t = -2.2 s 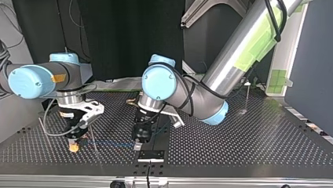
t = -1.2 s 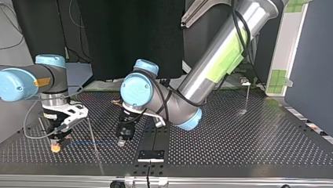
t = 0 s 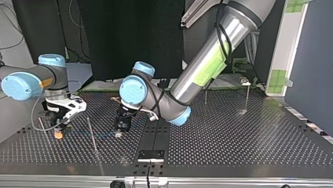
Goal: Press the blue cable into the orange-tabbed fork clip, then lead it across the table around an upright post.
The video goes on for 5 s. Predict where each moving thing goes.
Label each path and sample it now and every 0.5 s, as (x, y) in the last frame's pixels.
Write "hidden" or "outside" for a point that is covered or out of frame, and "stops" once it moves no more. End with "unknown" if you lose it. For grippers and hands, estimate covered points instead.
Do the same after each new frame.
blue cable: (94, 134) (99, 135) (99, 135) (99, 132) (99, 130) (99, 128) (99, 126) (98, 125) (99, 122) (98, 117) (100, 114)
robot's left gripper: (118, 136) (121, 134) (123, 134) (124, 133) (125, 133) (124, 133) (124, 133) (124, 133) (124, 133) (125, 133) (128, 131)
robot's right gripper: (63, 132) (74, 123) (77, 119) (79, 117) (85, 112) (86, 108) (84, 103) (83, 102) (83, 100) (89, 94) (92, 91)

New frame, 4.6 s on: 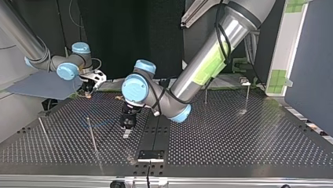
blue cable: (98, 116) (101, 113) (103, 111) (112, 98) (137, 65) (153, 57) (168, 55) (168, 54) stops
robot's left gripper: (125, 133) (129, 131) (131, 128) (132, 128) (132, 129) (133, 127) (133, 126) (134, 123) (130, 118) (112, 128) (107, 116)
robot's right gripper: (90, 93) (92, 91) (95, 88) (98, 77) (99, 75) (98, 75) (95, 83) (91, 91) (92, 89) (92, 86) (93, 86)

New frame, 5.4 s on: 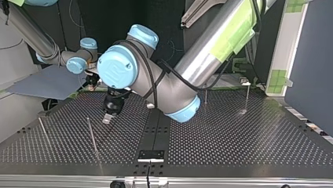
blue cable: (170, 53) (170, 53) (170, 53) (170, 53) (170, 53) (147, 69) (125, 86) (106, 100) (100, 104) stops
robot's left gripper: (108, 117) (121, 118) (125, 119) (123, 118) (122, 117) (126, 107) (123, 101) (122, 101) (117, 100) (110, 90) (105, 93)
robot's right gripper: (93, 86) (93, 86) (93, 86) (93, 86) (93, 87) (85, 96) (75, 104) (74, 104) (64, 107) (67, 107) (68, 108)

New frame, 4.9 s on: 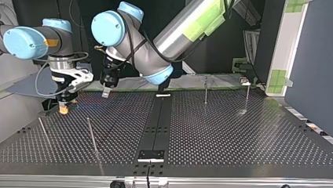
blue cable: (99, 105) (101, 105) (102, 105) (102, 105) (101, 105) (101, 105) (102, 105) (103, 105) (102, 108) (98, 119) (92, 128)
robot's left gripper: (106, 92) (104, 94) (101, 94) (107, 100) (110, 105) (113, 111) (116, 111) (119, 111) (124, 117) (121, 128) (121, 134)
robot's right gripper: (68, 107) (72, 108) (74, 108) (76, 108) (77, 108) (78, 108) (79, 108) (79, 108) (76, 108) (67, 118) (58, 126)

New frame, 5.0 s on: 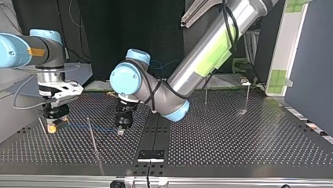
blue cable: (92, 128) (91, 130) (90, 131) (89, 132) (92, 130) (94, 129) (95, 128) (95, 127) (96, 125) (97, 122) (98, 117)
robot's left gripper: (121, 134) (119, 141) (116, 140) (118, 133) (118, 131) (118, 131) (120, 129) (123, 129) stops
robot's right gripper: (58, 126) (48, 130) (47, 127) (58, 118) (73, 107) (80, 102) (86, 96) (85, 89) (88, 83) (93, 75) (97, 69)

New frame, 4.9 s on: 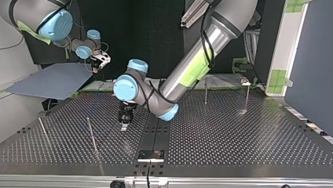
blue cable: (98, 117) (99, 116) (100, 115) (100, 113) (100, 111) (101, 110) (100, 110) (97, 112) (95, 114) (93, 116) (92, 116)
robot's left gripper: (123, 127) (123, 123) (125, 117) (126, 104) (133, 97) (135, 106) (131, 115) (119, 120) (107, 110) (96, 110) (107, 112)

